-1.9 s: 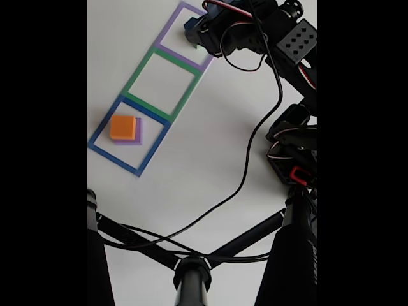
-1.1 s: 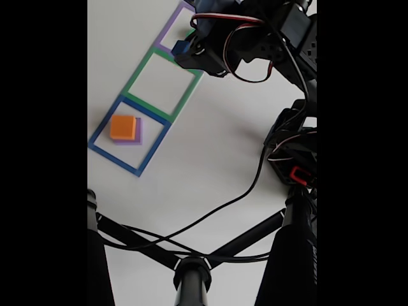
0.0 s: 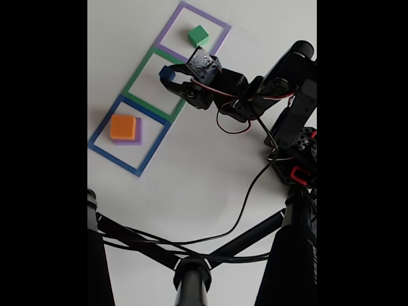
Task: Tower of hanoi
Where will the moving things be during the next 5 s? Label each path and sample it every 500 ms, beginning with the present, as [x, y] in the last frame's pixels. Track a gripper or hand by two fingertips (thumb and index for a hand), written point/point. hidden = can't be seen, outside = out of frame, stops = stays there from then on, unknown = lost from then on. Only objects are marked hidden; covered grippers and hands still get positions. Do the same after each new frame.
black robot gripper: [161, 79]/[170, 67] [161, 82]/[169, 69] [156, 85]/[167, 69] [158, 76]/[170, 59] [190, 45]/[198, 36] [239, 18]/[245, 12] [243, 19]/[254, 11] [205, 31]/[228, 20] [198, 39]/[229, 22] [189, 47]/[219, 29] [187, 45]/[215, 27]

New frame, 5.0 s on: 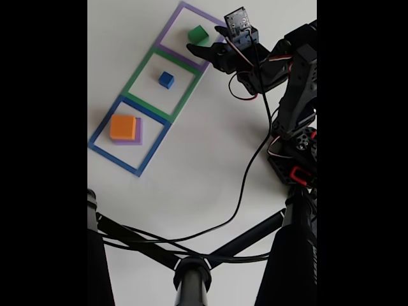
green cube: [198, 37] [198, 37] [199, 36] [197, 35] [199, 24] [204, 23] [194, 51] [175, 91] [154, 108] [133, 126] [128, 125]
black robot gripper: [187, 45]/[215, 27] [185, 48]/[210, 31] [189, 44]/[207, 32] [189, 40]/[205, 30] [191, 31]/[207, 20] [196, 33]/[212, 18] [188, 63]/[202, 42] [171, 105]/[182, 75] [151, 120]/[158, 95] [130, 136]/[135, 114] [126, 136]/[130, 114]

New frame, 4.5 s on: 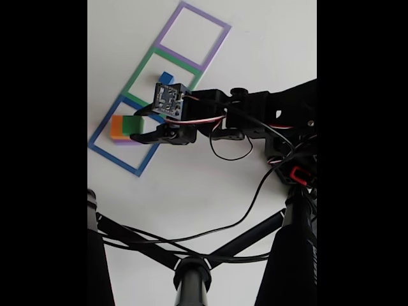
green cube: [133, 126] [128, 125] [124, 125] stops
black robot gripper: [130, 136]/[135, 114] [126, 136]/[130, 114] [121, 135]/[125, 114] [117, 135]/[121, 111] [112, 135]/[117, 108] [114, 129]/[121, 100] [145, 103]/[153, 79] [176, 76]/[186, 58] [173, 79]/[189, 55] [163, 87]/[181, 60] [159, 89]/[176, 63]

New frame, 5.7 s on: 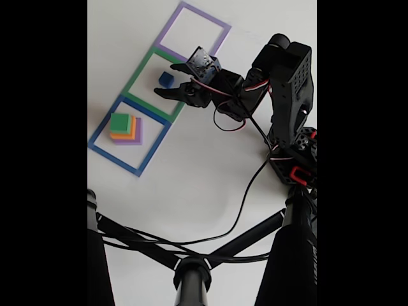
small blue cube: [166, 80] [165, 76] [165, 71] [162, 65] [152, 53] [143, 60] [130, 87] [120, 107] [115, 112] [115, 115] [116, 118]
black robot gripper: [154, 91]/[170, 66] [155, 85]/[169, 64] [156, 79]/[167, 63] [154, 71]/[164, 58] [146, 63]/[157, 46] [138, 74]/[148, 53] [125, 99]/[132, 78] [114, 117]/[118, 98] [109, 120]/[112, 103] [108, 123]/[111, 106] [108, 126]/[112, 108]

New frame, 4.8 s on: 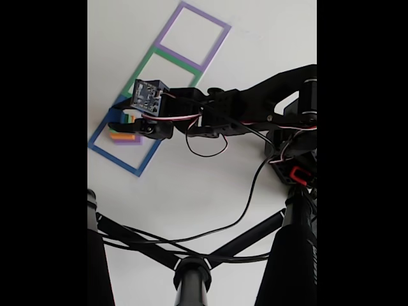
black robot gripper: [108, 124]/[112, 106] [108, 129]/[112, 110] [106, 142]/[110, 109] [115, 105]/[118, 85] [139, 79]/[141, 68] [162, 76]/[165, 65] [187, 71]/[190, 65] [209, 74]/[211, 73] [214, 87]/[216, 85] [214, 99]/[216, 98] [217, 107]/[218, 104]

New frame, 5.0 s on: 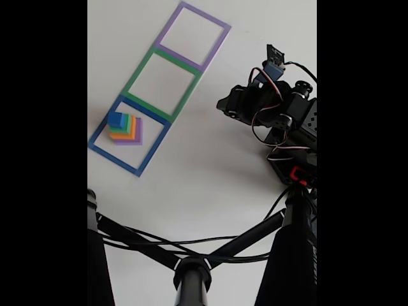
small blue cube: [116, 120] [116, 120] [116, 120] [116, 120] [116, 120] [116, 120] [116, 120] [116, 120] [117, 120] [120, 119] [120, 111]
green cube: [121, 124] [121, 124] [121, 124] [121, 124] [121, 124] [121, 124] [121, 124] [121, 124] [122, 124] [124, 123] [124, 115]
orange cube: [123, 128] [123, 128] [123, 128] [123, 128] [123, 128] [123, 128] [123, 128] [123, 128] [124, 128] [127, 126] [127, 120]
human hand: outside outside outside outside outside outside outside [142, 47]/[102, 62] [146, 123]/[107, 129] [150, 123]/[111, 132] [144, 119]/[113, 126]

